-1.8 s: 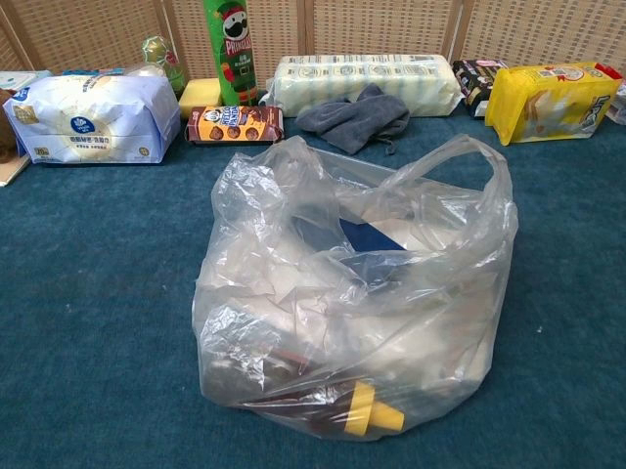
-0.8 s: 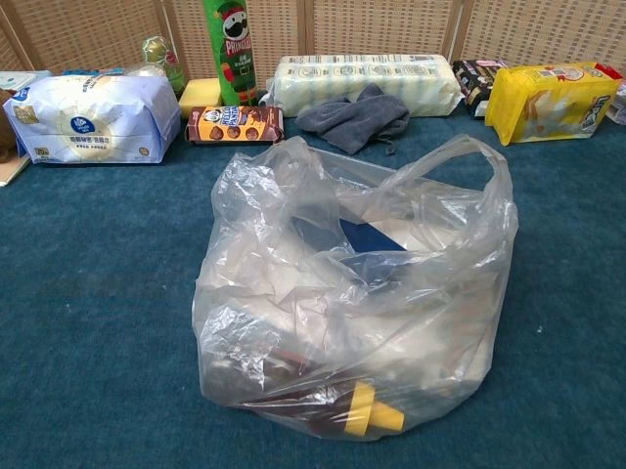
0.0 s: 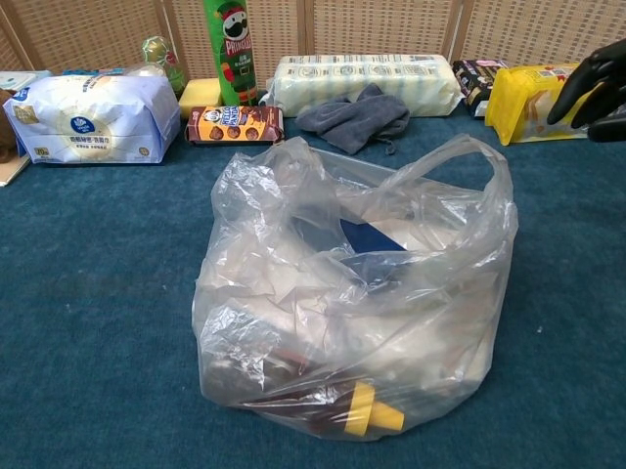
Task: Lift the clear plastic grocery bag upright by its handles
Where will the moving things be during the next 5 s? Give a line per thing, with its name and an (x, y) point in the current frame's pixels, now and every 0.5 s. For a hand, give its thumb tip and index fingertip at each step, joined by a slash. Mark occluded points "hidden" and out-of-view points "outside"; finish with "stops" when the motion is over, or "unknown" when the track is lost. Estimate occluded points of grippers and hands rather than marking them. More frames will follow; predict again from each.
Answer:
clear plastic bag of groceries: (354, 291) (354, 291) (354, 291) (354, 289) (356, 276) (359, 255) (366, 232) (387, 223) stops
left robot hand: outside outside outside outside outside outside outside outside outside (70, 113)/(125, 42) (139, 128)/(193, 63)
right robot hand: (590, 134)/(550, 121) (541, 170)/(516, 155) (500, 196)/(482, 185) (443, 165)/(428, 192) (503, 30)/(405, 89) (528, 0)/(438, 33) (550, 0)/(487, 0) (582, 0)/(518, 0) outside (548, 0)/(440, 0) (554, 0)/(449, 0)

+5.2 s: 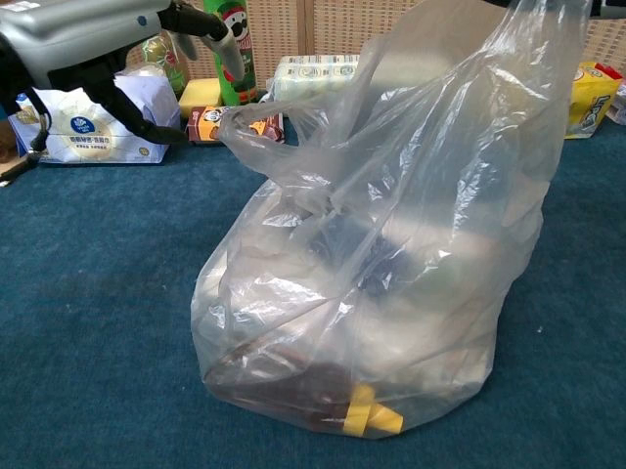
clear plastic bag of groceries: (389, 222) (389, 222) (384, 217) (375, 212) (370, 210) (369, 210) (366, 210) (372, 207) stops
left robot hand: (185, 138)/(239, 77) (240, 143)/(302, 97) (253, 77)/(291, 24) (269, 0)/(301, 0) outside outside outside outside outside outside outside
right robot hand: (558, 0)/(455, 0) (558, 0)/(460, 0) (548, 0)/(450, 0) (539, 0)/(438, 0) (529, 0)/(423, 0) (520, 0)/(409, 0) (495, 0)/(382, 0) (485, 0)/(368, 0) (484, 0)/(369, 0) (474, 0)/(358, 0) (458, 0)/(339, 0)

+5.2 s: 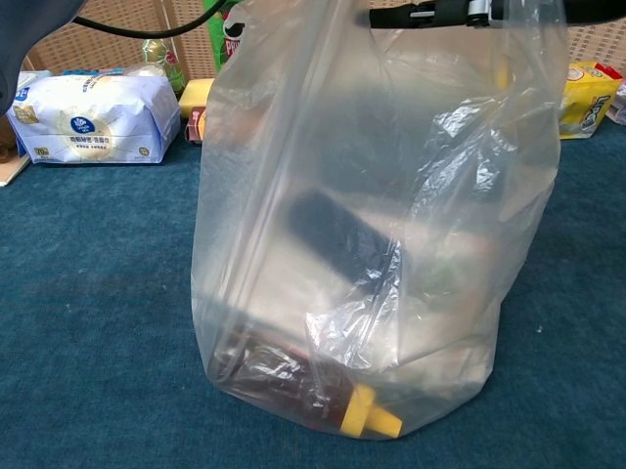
clear plastic bag of groceries: (371, 204) (367, 205) (364, 205) (363, 206) (362, 208) (361, 208) (362, 209) (364, 211) (366, 213) (369, 216) (371, 218)
right robot hand: (450, 0)/(331, 0) (438, 0)/(320, 0) (435, 0)/(318, 0) (431, 0)/(314, 0) (422, 0)/(305, 0) (414, 0)/(298, 0) (411, 0)/(298, 0) (413, 0)/(314, 0) (422, 0)/(347, 0) (435, 0)/(385, 0) (447, 0)/(403, 0)

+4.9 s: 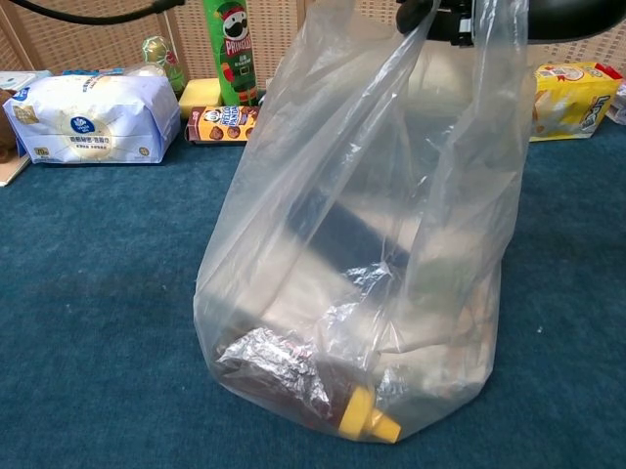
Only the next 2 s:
clear plastic bag of groceries: (371, 218) (373, 217) (375, 206) (430, 151) (486, 95)

